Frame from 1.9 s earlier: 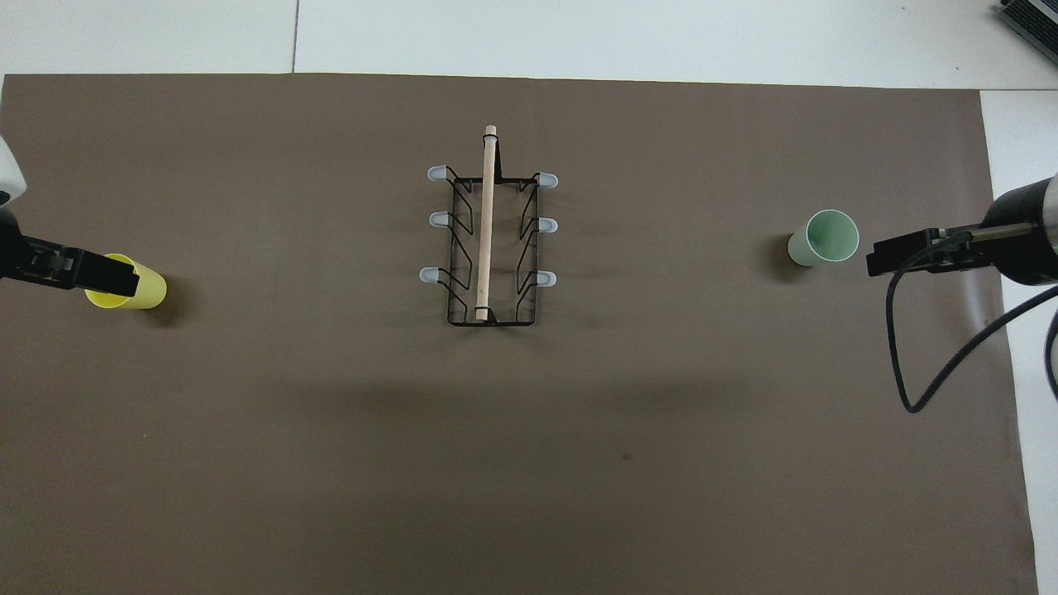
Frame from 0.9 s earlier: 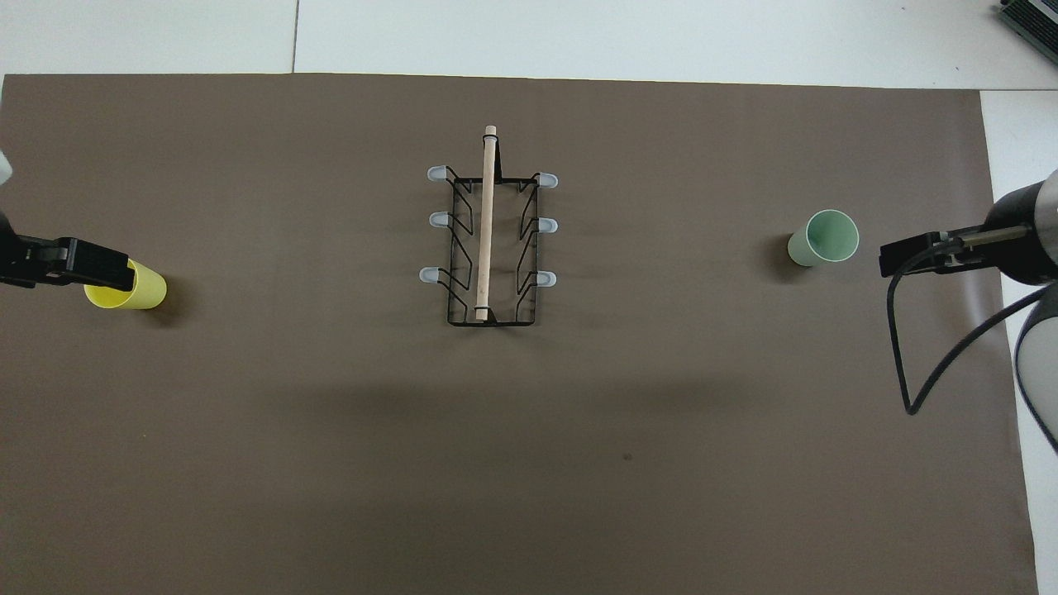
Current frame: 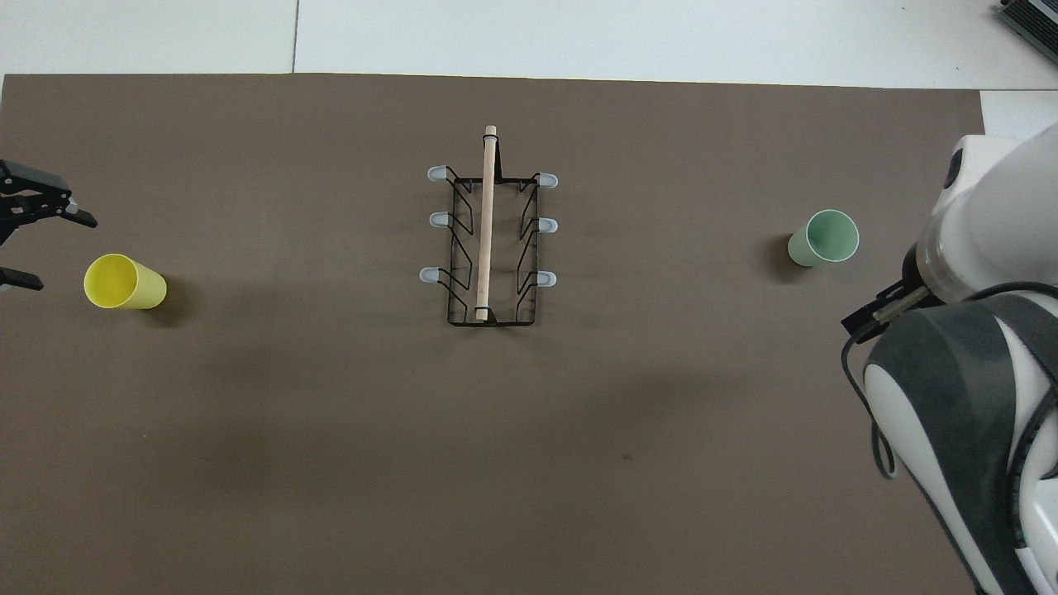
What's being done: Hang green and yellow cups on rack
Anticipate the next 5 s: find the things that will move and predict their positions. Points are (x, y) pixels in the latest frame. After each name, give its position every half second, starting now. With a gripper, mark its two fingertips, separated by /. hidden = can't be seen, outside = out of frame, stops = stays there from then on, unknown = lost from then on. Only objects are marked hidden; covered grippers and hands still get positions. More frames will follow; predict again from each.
yellow cup: (126, 283) (126, 283) (126, 283) (126, 283) (126, 283) (126, 283) (130, 279) (135, 271) (124, 226) (126, 192) (172, 199)
pale green cup: (823, 238) (823, 238) (823, 238) hidden (823, 238) (823, 238) (823, 238) (823, 238) (827, 238) (835, 238) (847, 241)
robot's left gripper: (86, 223)/(36, 281) (75, 200)/(57, 266) (58, 208)/(57, 268) (81, 243)/(84, 300) (98, 267)/(108, 324) (94, 262)/(111, 317) (132, 260)/(150, 313) (147, 250)/(164, 297) (155, 218)/(171, 255) (131, 164)/(146, 210) (186, 171)/(180, 221)
robot's right gripper: (944, 278)/(866, 320) (982, 227)/(960, 312) (962, 216)/(965, 298) (873, 229)/(878, 299) (832, 230)/(838, 295) (799, 237)/(804, 298) (781, 231)/(794, 287) (783, 231)/(798, 285) (794, 227)/(815, 278) (816, 220)/(843, 269) (822, 221)/(849, 269)

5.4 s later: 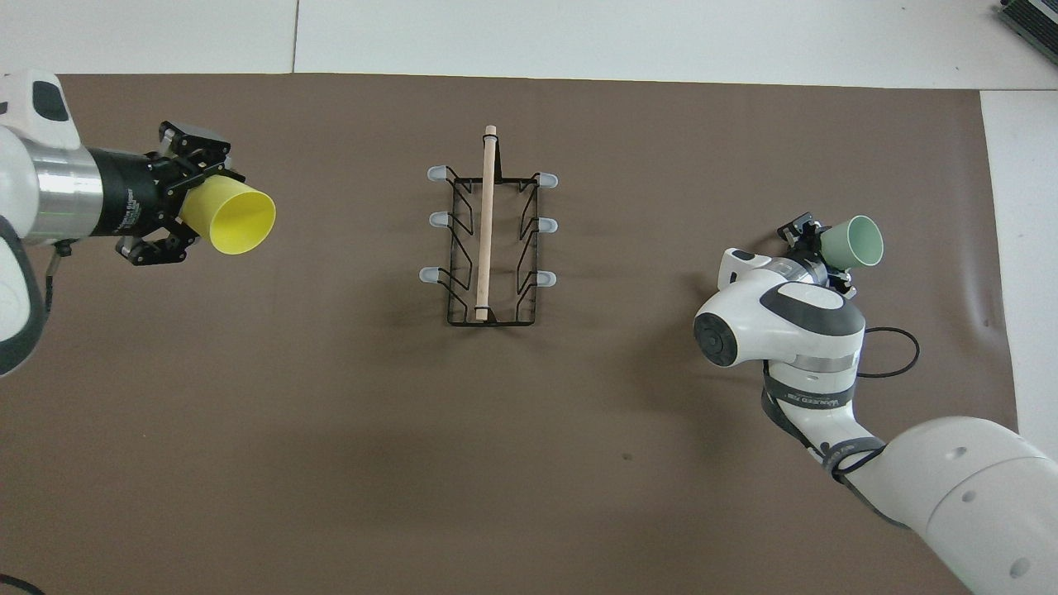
yellow cup: (228, 215) (324, 236) (390, 260) (408, 263) (411, 256) (407, 240) (408, 240) (414, 252) (438, 279) stops
pale green cup: (850, 243) (848, 238) (845, 231) (782, 235) (767, 214) (734, 185) (662, 208) (571, 258) (560, 266) (551, 274) (543, 280)
robot's left gripper: (238, 175)/(219, 221) (322, 186)/(294, 224) (399, 223)/(359, 245) (424, 229)/(383, 247) (426, 223)/(385, 239) (423, 202)/(383, 218) (405, 194)/(366, 211) (426, 221)/(389, 239) (448, 228)/(395, 262) (431, 196)/(379, 234) (377, 123)/(326, 169)
robot's right gripper: (829, 226)/(847, 258) (825, 226)/(841, 259) (822, 217)/(824, 257) (778, 229)/(766, 268) (762, 196)/(741, 239) (713, 164)/(689, 206) (667, 152)/(640, 194) (562, 220)/(532, 256) (551, 231)/(521, 262) (543, 238)/(513, 270) (535, 246)/(507, 276)

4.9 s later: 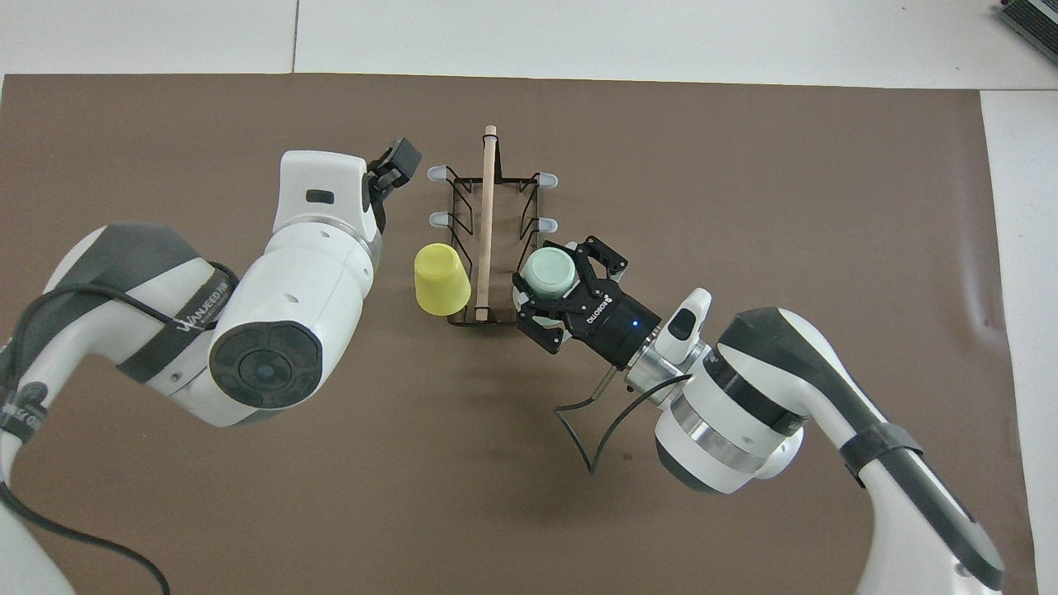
robot's left gripper: (395, 147)/(344, 191) (336, 92)/(283, 138) (256, 113)/(188, 143) (145, 196)/(62, 201) (99, 255)/(16, 244) (102, 274)/(19, 257) (103, 274)/(16, 265) (110, 287)/(23, 286) stops
robot's right gripper: (539, 244)/(510, 274) (521, 256)/(495, 286) (521, 258)/(496, 288) (541, 263)/(502, 308) (552, 272)/(512, 314) (562, 278)/(522, 318) (578, 285)/(537, 322) (609, 273)/(567, 316) (660, 238)/(629, 290) (716, 209)/(704, 266) (788, 226)/(794, 286)

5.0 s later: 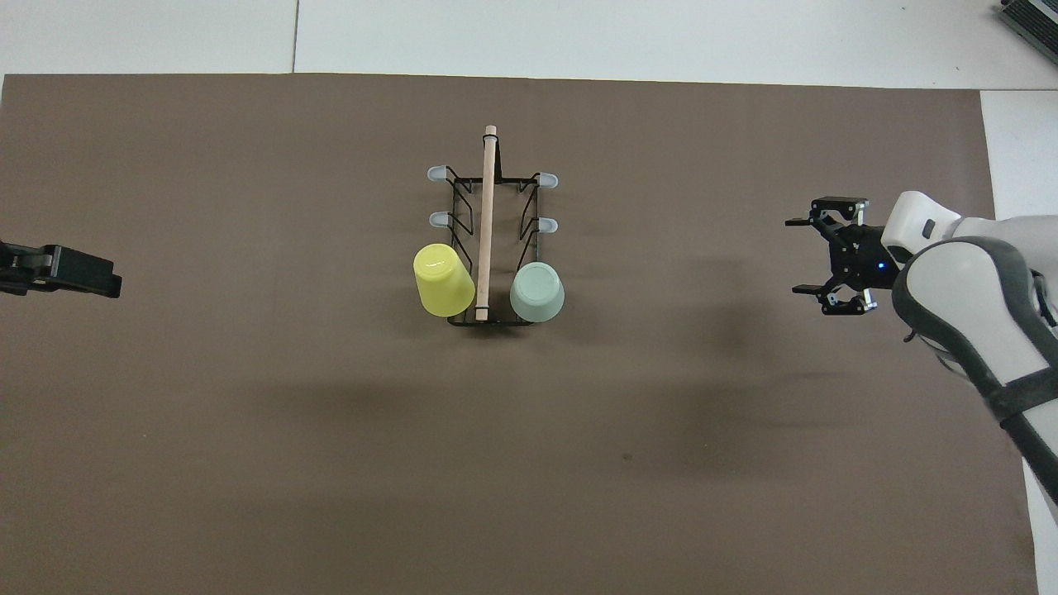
robot's right gripper: (788, 226)/(795, 286) (839, 228)/(836, 299) (867, 253)/(839, 313) (878, 261)/(832, 305) (905, 242)/(854, 283) (913, 240)/(857, 279) (899, 241)/(838, 273) stops

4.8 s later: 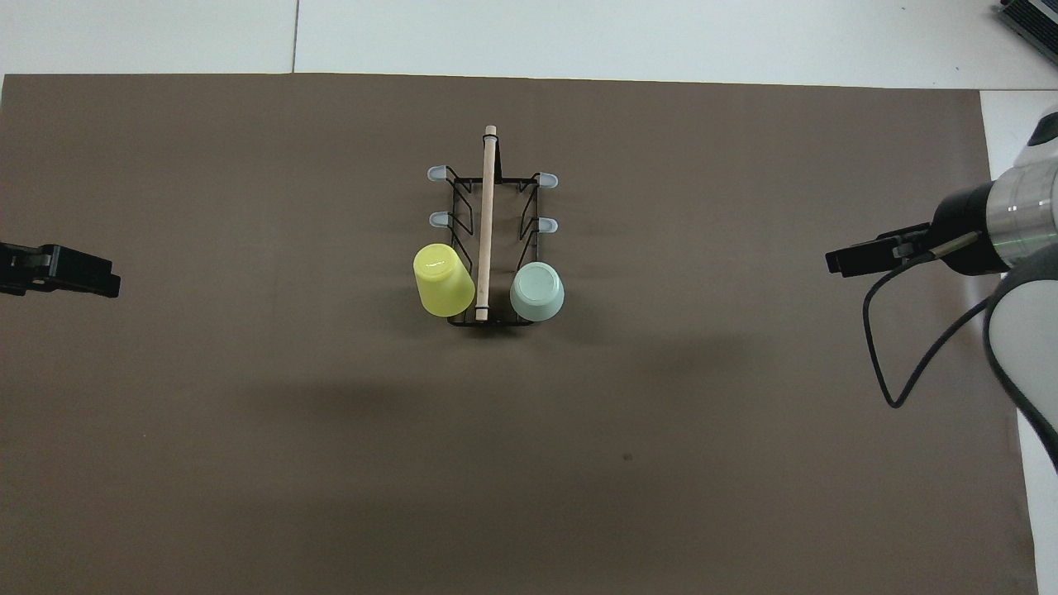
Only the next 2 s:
robot's right gripper: (901, 242)/(833, 262) (919, 251)/(849, 270) (935, 267)/(861, 282) (995, 267)/(910, 282) (1003, 264)/(916, 276)

